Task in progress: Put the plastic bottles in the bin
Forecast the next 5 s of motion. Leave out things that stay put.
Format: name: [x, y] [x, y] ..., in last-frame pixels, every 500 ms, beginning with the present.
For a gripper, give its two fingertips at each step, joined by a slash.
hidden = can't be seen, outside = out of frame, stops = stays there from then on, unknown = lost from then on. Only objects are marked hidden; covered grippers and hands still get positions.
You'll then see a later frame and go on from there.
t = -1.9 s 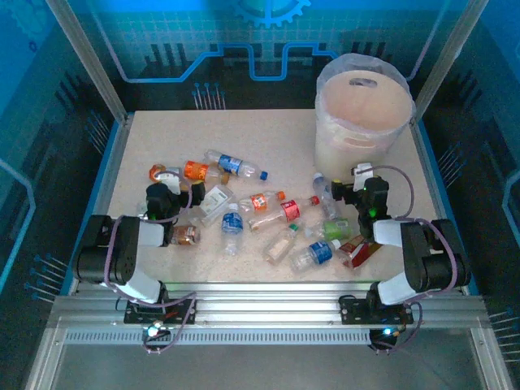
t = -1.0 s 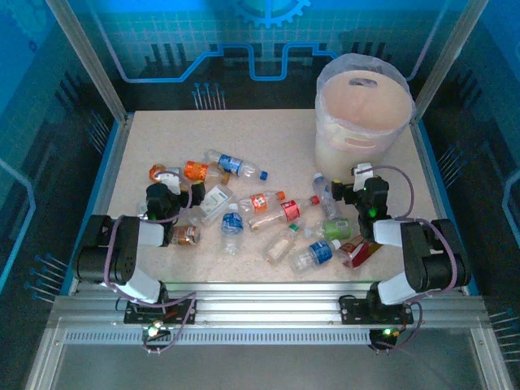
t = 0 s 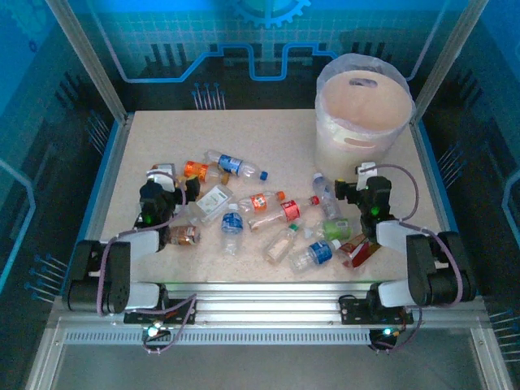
tea bottle with red and gold label: [364, 245] [364, 245] [364, 245] [364, 245] [364, 245] [366, 244] [369, 243] [377, 228] [385, 146] [364, 72] [354, 81]
robot's left gripper: [165, 176]/[193, 176] [156, 162]/[184, 161] [157, 165]/[184, 161] [161, 167]/[186, 162] [162, 169]/[187, 163] [163, 169]/[188, 164] [163, 169]/[188, 163] [163, 168]/[188, 163] [163, 167]/[188, 161] [165, 166]/[189, 160] [169, 167]/[192, 161]
robot's right gripper: [342, 179]/[370, 177] [369, 179]/[399, 190] [376, 233]/[404, 255] [353, 242]/[377, 264] [351, 242]/[371, 261] [353, 242]/[370, 260] [354, 242]/[371, 260] [365, 236]/[379, 249] [376, 162]/[396, 172] [345, 81]/[367, 83] [345, 97]/[364, 98]

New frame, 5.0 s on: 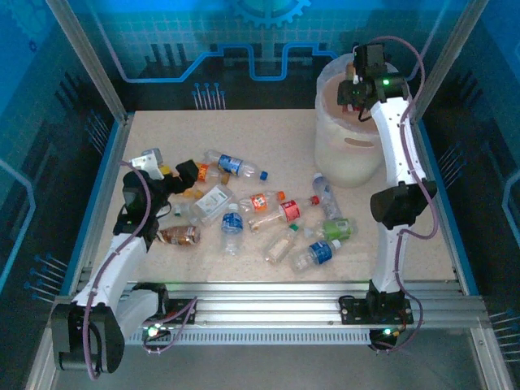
tea bottle with red and gold label: [354, 81] [344, 92] [344, 96] [333, 94] [322, 92] [319, 94] [323, 97] [325, 103] [326, 109] hidden hidden
white bin with plastic liner: [360, 119] [360, 119] [357, 118] [351, 114] [341, 112] [336, 112] [335, 112] [334, 113] [334, 114] [330, 115] [324, 117]
robot's right gripper: [345, 96]/[364, 97] [337, 108]/[356, 107] [338, 111]/[356, 110] [328, 111]/[346, 112] [311, 109]/[328, 110] [304, 110]/[319, 112] [317, 114]/[334, 115] [323, 117]/[340, 118] [322, 129]/[338, 128] [310, 140]/[325, 138] [298, 143]/[317, 141]

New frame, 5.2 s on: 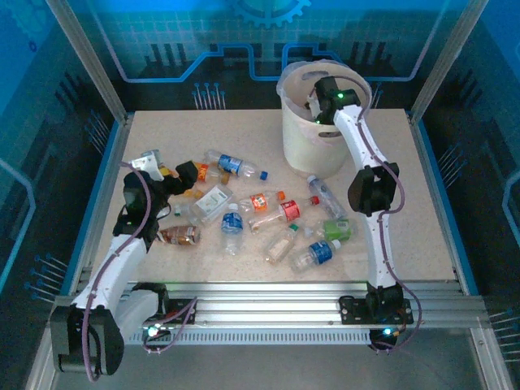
blue-label bottle with white cap: [314, 255] [314, 255] [314, 255] [314, 255] [314, 255] [314, 255] [317, 260] [320, 264] [319, 239] [318, 196] [319, 133]
robot's right gripper: [298, 140]/[322, 137] [311, 105]/[341, 102] [321, 92]/[356, 90] [336, 182]/[372, 185] [324, 244]/[354, 258] [310, 244]/[336, 262] [307, 248]/[332, 265] [314, 254]/[334, 267] [317, 255]/[333, 264] [318, 213]/[336, 220] [307, 120]/[327, 121]

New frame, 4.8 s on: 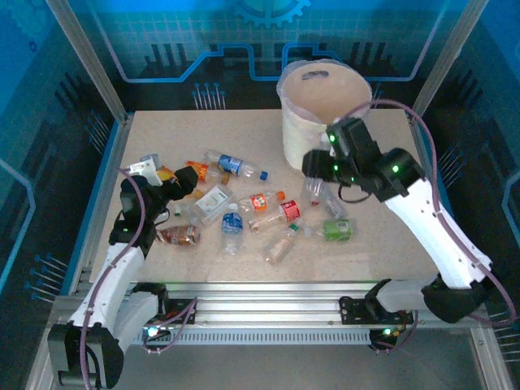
blue-label bottle with white cap: [318, 170] [322, 77] [315, 74] [313, 86] [315, 97] hidden hidden hidden hidden hidden hidden
robot's left gripper: [168, 174]/[191, 167] [169, 172]/[192, 165] [171, 171]/[192, 163] [171, 172]/[192, 164] [171, 171]/[193, 163] [171, 172]/[193, 164] [171, 172]/[193, 165] [179, 167]/[202, 162] [222, 188]/[248, 194] [256, 224]/[279, 240] [266, 232]/[289, 250]
robot's right gripper: [309, 164]/[329, 167] [312, 70]/[333, 69] [304, 60]/[323, 56] [302, 79]/[319, 75] [306, 95]/[322, 91] [309, 107]/[326, 103] [303, 113]/[330, 107] [312, 94]/[343, 89] [331, 114]/[365, 113] [352, 153]/[388, 157] [354, 160]/[390, 166]

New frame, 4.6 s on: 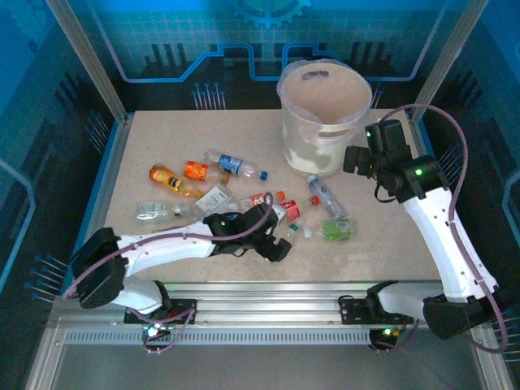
clear bottle with green cap: [280, 245] [281, 244] [281, 243] [282, 243] [287, 229] [291, 210] [296, 191] [300, 171] [309, 92] [316, 82] [312, 94]
robot's left gripper: [260, 228]/[284, 246] [266, 233]/[288, 251] [266, 239]/[285, 256] [269, 242]/[281, 252] [277, 228]/[289, 239] [279, 209]/[293, 219] [288, 189]/[302, 199] [282, 180]/[307, 198] [261, 182]/[288, 197] [252, 184]/[280, 196] [250, 186]/[278, 197]
robot's right gripper: [355, 157]/[391, 162] [354, 160]/[390, 166] [351, 160]/[387, 166] [350, 160]/[385, 166] [341, 159]/[374, 164] [312, 155]/[338, 157] [286, 162]/[304, 161] [286, 145]/[295, 143] [301, 66]/[315, 64] [311, 63]/[324, 61] [299, 87]/[310, 87]

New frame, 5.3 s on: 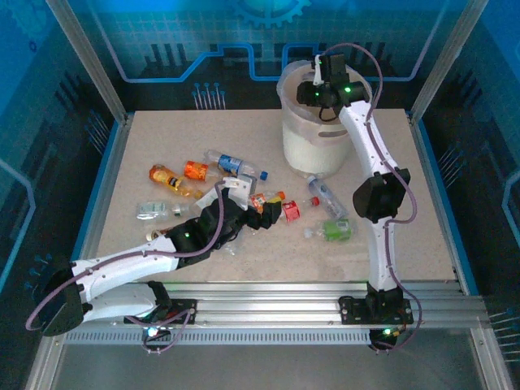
blue-label bottle with white cap: [232, 230] [232, 230] [232, 230] [232, 230] [232, 230] [232, 230] [233, 230] [232, 224] [246, 201] [260, 178] [266, 171]
robot's left gripper: [249, 187]/[277, 198] [239, 191]/[268, 198] [225, 204]/[255, 211] [217, 221]/[246, 224] [219, 231]/[244, 232] [219, 237]/[242, 238] [220, 239]/[240, 240] [222, 235]/[238, 235] [226, 216]/[241, 217] [255, 182]/[268, 188] [270, 174]/[281, 181]
robot's right gripper: [301, 95]/[312, 95] [299, 104]/[316, 107] [299, 96]/[325, 99] [311, 81]/[341, 84] [307, 111]/[341, 108] [319, 121]/[354, 121] [318, 122]/[352, 123] [317, 123]/[351, 124] [307, 128]/[340, 128] [284, 132]/[311, 130] [270, 138]/[288, 136]

